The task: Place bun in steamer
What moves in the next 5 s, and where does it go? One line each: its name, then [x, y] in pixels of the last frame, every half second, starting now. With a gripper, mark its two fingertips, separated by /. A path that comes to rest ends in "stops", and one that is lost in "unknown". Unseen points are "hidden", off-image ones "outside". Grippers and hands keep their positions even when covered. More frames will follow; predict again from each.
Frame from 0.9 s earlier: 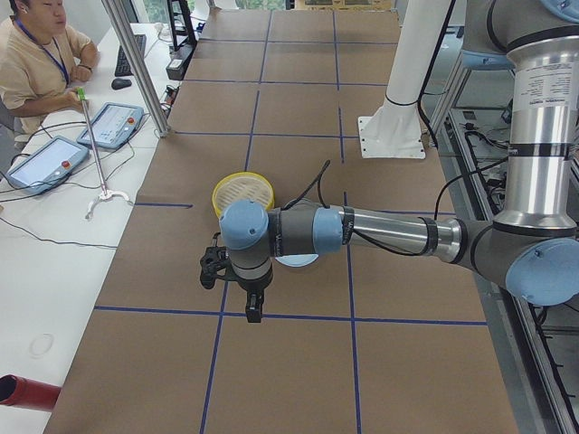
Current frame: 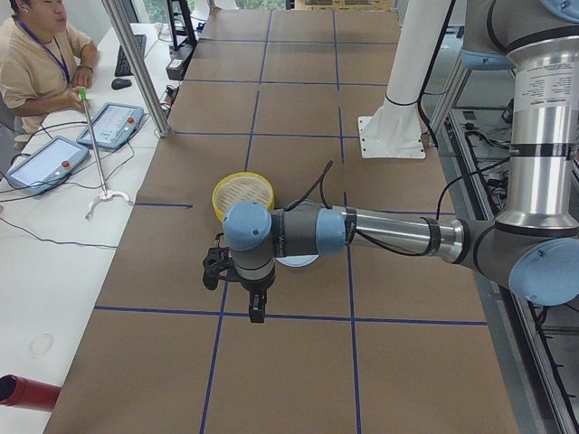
white bun: hidden hidden hidden hidden hidden [294, 242] [294, 242] [291, 235] [287, 227] [263, 202] [249, 193]
black robot gripper: [257, 322]/[259, 313] [260, 313]/[261, 304] [260, 280]/[261, 272] [272, 272]/[273, 263] [285, 263]/[285, 254] [297, 256]/[297, 246] [298, 255]/[298, 246] [295, 245]/[295, 237] [292, 234]/[292, 227] [266, 211]/[267, 205] [251, 202]/[252, 196]

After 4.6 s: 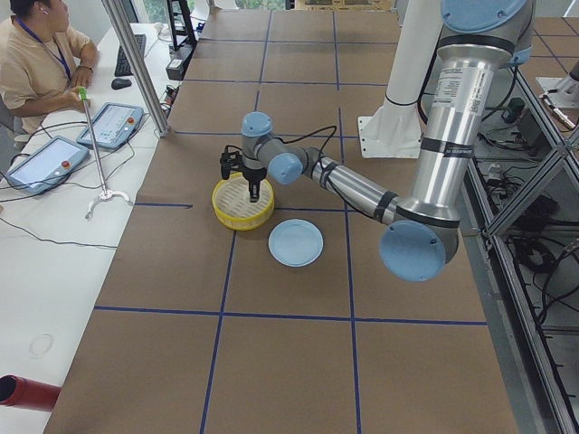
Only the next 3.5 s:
black robot gripper: [254, 202]/[255, 195] [250, 203]/[251, 196] [246, 203]/[247, 197] [225, 209]/[225, 203] [204, 216]/[202, 209] [203, 240]/[201, 232] [214, 273]/[213, 265] [224, 307]/[225, 298]

